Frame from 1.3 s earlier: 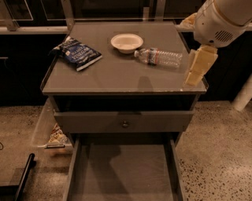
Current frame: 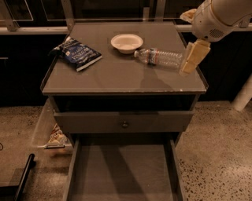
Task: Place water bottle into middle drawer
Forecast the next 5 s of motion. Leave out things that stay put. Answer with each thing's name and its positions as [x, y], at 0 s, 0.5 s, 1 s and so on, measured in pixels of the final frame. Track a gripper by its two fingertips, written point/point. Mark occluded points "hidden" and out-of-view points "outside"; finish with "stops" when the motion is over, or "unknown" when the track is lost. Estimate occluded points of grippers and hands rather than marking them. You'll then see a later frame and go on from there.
robot gripper with yellow fingers: [181, 17]/[182, 75] [182, 20]/[182, 73] [177, 27]/[178, 74] [178, 29]/[175, 74] [174, 32]/[170, 73] [168, 36]/[164, 73] [167, 41]/[162, 75] [164, 45]/[160, 74] [162, 49]/[159, 69] [160, 53]/[158, 66] [161, 52]/[159, 64]

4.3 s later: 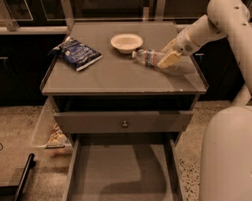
clear plastic water bottle: [156, 59] [156, 58] [157, 58] [159, 59] [166, 61] [173, 69] [181, 88] [183, 107] [183, 118] [171, 126] [158, 138]
robot gripper with yellow fingers: [160, 53]/[158, 66] [161, 52]/[158, 65] [161, 52]/[159, 64] [164, 52]/[162, 66] [172, 54]/[170, 69] [180, 61]/[177, 78] [186, 79]/[184, 98] [187, 98]/[186, 118] [186, 109]/[186, 129] [174, 119]/[174, 136] [161, 132]/[161, 147]

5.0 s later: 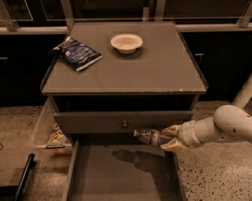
clear plastic water bottle: [158, 138] [157, 140] [153, 144] [148, 150] [143, 155] [141, 161] [140, 166] [140, 167] [140, 168] [142, 169] [142, 170]
robot gripper with yellow fingers: [161, 132]/[161, 147] [160, 134]/[159, 149] [156, 138]/[155, 153] [152, 143]/[150, 158] [147, 148]/[146, 163] [146, 154]/[144, 168] [145, 159]/[142, 173] [144, 160]/[142, 174] [143, 162]/[142, 176] [149, 153]/[144, 186] [154, 149]/[149, 189]

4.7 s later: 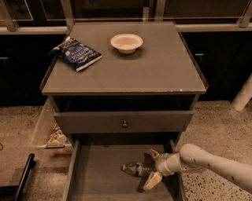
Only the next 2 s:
robot gripper with yellow fingers: [151, 150]/[145, 189] [155, 149]/[151, 190] [160, 147]/[157, 190] [169, 142]/[168, 190] [180, 137]/[177, 190]

